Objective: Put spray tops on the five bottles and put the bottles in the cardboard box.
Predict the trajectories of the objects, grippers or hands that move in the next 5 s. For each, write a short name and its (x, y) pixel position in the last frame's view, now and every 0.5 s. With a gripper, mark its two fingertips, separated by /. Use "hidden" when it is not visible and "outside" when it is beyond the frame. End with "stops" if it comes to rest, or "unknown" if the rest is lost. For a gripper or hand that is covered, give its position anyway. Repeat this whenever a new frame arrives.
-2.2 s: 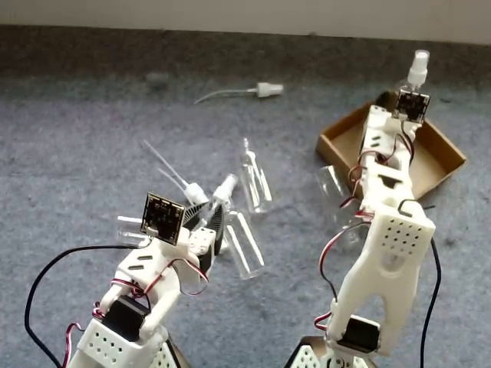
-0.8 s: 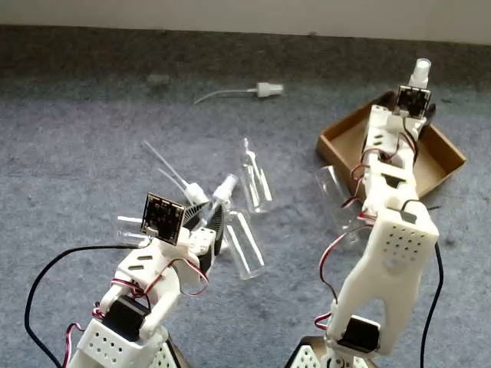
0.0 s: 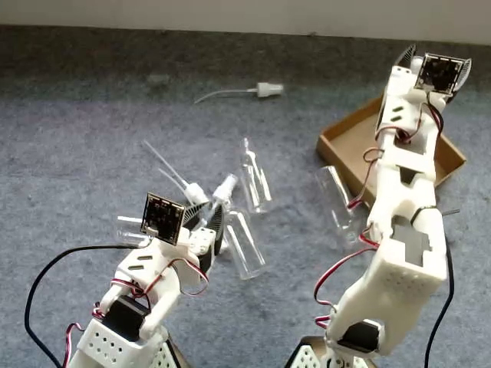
left gripper: (209, 202)/(221, 204) (205, 200)/(216, 202) (170, 192)/(182, 192) (137, 184)/(150, 182) (119, 179)/(132, 178) stops
right gripper: (415, 44)/(470, 59) (422, 43)/(483, 58) (390, 98)/(451, 108) (346, 152)/(402, 152) (286, 204)/(332, 189) (239, 241)/(275, 214) (233, 244)/(269, 217) (228, 246)/(264, 219) (225, 246)/(261, 220) (225, 248)/(259, 225) (225, 249)/(258, 231)

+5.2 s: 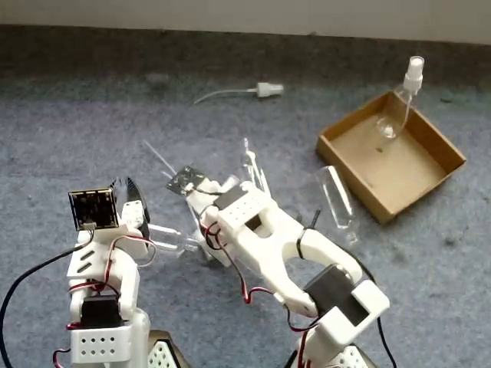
clear plastic bottle: (242, 241) (249, 234) (257, 227) (269, 220) (289, 218) (294, 208) (290, 204) (288, 204) (287, 206) stops
left gripper: (116, 179)/(129, 178) (120, 178)/(133, 177) (122, 178)/(135, 177) (123, 178)/(135, 177) (123, 177)/(136, 178) (133, 187)/(144, 190) (145, 199)/(156, 205) (170, 195)/(184, 205) (191, 189)/(210, 201) (203, 186)/(224, 198) (210, 186)/(227, 196)
right gripper: (225, 250)/(257, 232) (232, 243)/(264, 226) (239, 230)/(271, 213) (248, 214)/(282, 198) (268, 213)/(305, 201) (271, 201)/(311, 194) (265, 199)/(305, 190) (263, 200)/(303, 193) (263, 203)/(302, 195) stops

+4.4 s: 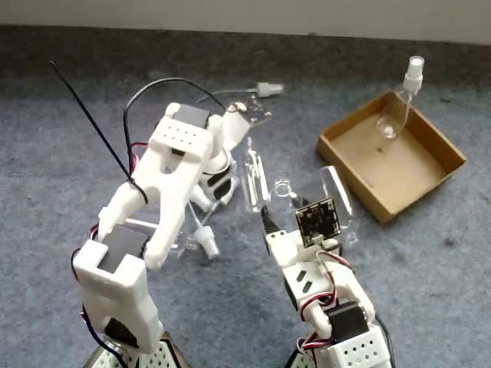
clear plastic bottle: (286, 209) (286, 209) (286, 209) (286, 209) (286, 209) (286, 209) (286, 205) (269, 208) (266, 202) (265, 198) (268, 198)
white spray top with tube: (219, 202) (217, 200) (216, 198) (217, 177) (211, 153) (201, 141) (197, 138) (194, 129) (207, 122) (218, 117) (222, 120)
white spray top with tube: (189, 187) hidden hidden hidden (178, 187) (178, 187) (178, 187) (178, 187) hidden hidden hidden
left gripper: (201, 186)/(223, 198) (209, 186)/(226, 196) (216, 186)/(230, 195) (219, 166)/(232, 174) (217, 136)/(231, 145) (209, 115)/(226, 125) (199, 115)/(218, 125) (182, 105)/(212, 113) (182, 106)/(219, 109) (183, 107)/(225, 106) (188, 109)/(228, 109)
right gripper: (263, 205)/(301, 196) (263, 205)/(301, 196) (263, 205)/(301, 196) (263, 205)/(301, 196) (263, 205)/(301, 196) (263, 205)/(301, 196) (262, 200)/(301, 192) (245, 202)/(284, 192) (241, 196)/(282, 186) (239, 191)/(282, 182) (243, 191)/(285, 182)

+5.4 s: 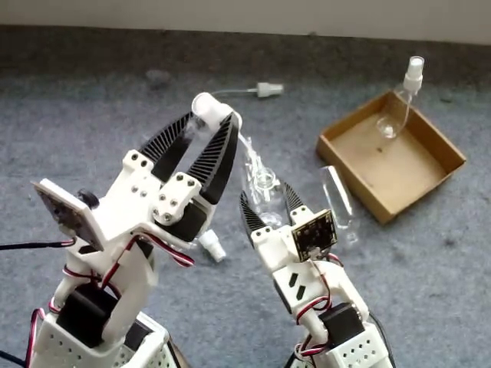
clear plastic bottle: (268, 198) (268, 198) (268, 199) (268, 200) (269, 202) (269, 202) (269, 203) (269, 203) (269, 204) (269, 206) (266, 211)
white spray top with tube: (226, 123) (245, 150) (262, 170) (263, 174) (261, 173) (261, 176) (261, 177) (260, 178) (259, 180) (257, 184) (258, 191)
left gripper: (193, 111)/(233, 112) (223, 137)/(256, 141) (246, 155)/(275, 165) (249, 158)/(276, 170) (244, 157)/(272, 169) (245, 163)/(271, 175) (244, 162)/(271, 174) (243, 158)/(273, 172) (241, 151)/(274, 166) (219, 136)/(253, 148) (143, 137)/(164, 137)
right gripper: (243, 191)/(285, 182) (243, 191)/(285, 181) (243, 191)/(285, 181) (244, 192)/(281, 179) (246, 195)/(275, 176) (246, 195)/(274, 176) (246, 195)/(274, 176) (246, 196)/(274, 177) (245, 197)/(273, 178) (244, 199)/(271, 179) (244, 206)/(273, 188)

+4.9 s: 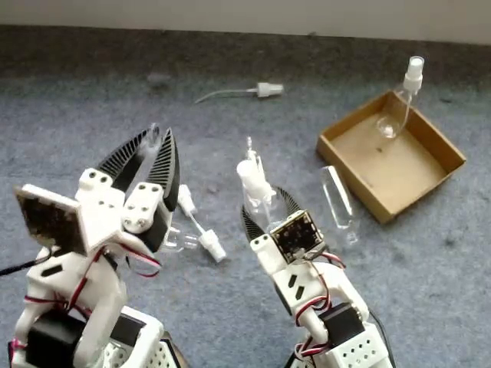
clear plastic bottle: (267, 210) (265, 216) (271, 215) (305, 199) (303, 184) (245, 202) (242, 199) (244, 198) (256, 193) (268, 187) (278, 183)
white spray top with tube: (259, 190) (257, 195) (264, 194) (300, 177) (300, 165) (240, 192) (239, 194) (242, 192) (261, 181) (279, 171) (294, 164)
left gripper: (148, 129)/(170, 128) (129, 168)/(144, 167) (131, 191)/(145, 190) (164, 216)/(177, 215) (199, 227)/(212, 230) (213, 233)/(225, 239) (218, 229)/(235, 242) (238, 242)/(252, 257) (248, 241)/(263, 256) (258, 239)/(273, 255) (264, 236)/(280, 251)
right gripper: (243, 204)/(272, 186) (245, 215)/(276, 195) (252, 214)/(286, 196) (282, 192)/(320, 183) (278, 165)/(314, 155) (216, 192)/(243, 169) (210, 189)/(238, 166) (213, 188)/(242, 167) (227, 181)/(265, 170) (242, 174)/(287, 173) (253, 168)/(305, 175)

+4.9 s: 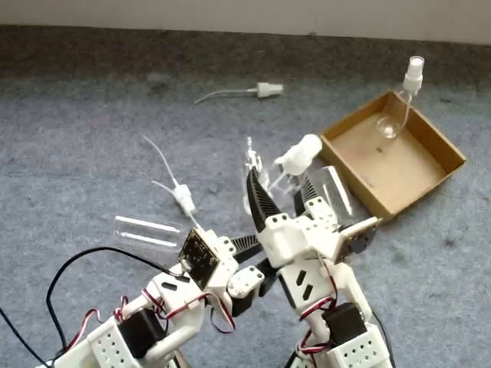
clear plastic bottle: (278, 182) (277, 184) (277, 185) (277, 185) (276, 186) (282, 182) (332, 179) (355, 170) (371, 153) (369, 125) (372, 113)
white spray top with tube: (294, 163) (293, 167) (293, 172) (293, 174) (292, 176) (298, 171) (344, 164) (366, 153) (380, 135) (377, 105) (381, 92)
left gripper: (265, 238)/(282, 255) (258, 224)/(273, 237) (252, 209)/(264, 220) (243, 200)/(256, 208) (234, 192)/(249, 197) (226, 186)/(239, 189) (199, 179)/(213, 180) stops
right gripper: (253, 168)/(305, 175) (253, 168)/(306, 177) (253, 168)/(307, 179) (253, 168)/(307, 180) (252, 168)/(307, 181) (260, 165)/(312, 178) (312, 155)/(357, 168) (339, 147)/(381, 156) (354, 136)/(391, 143) (353, 110)/(390, 118) (358, 96)/(393, 105)

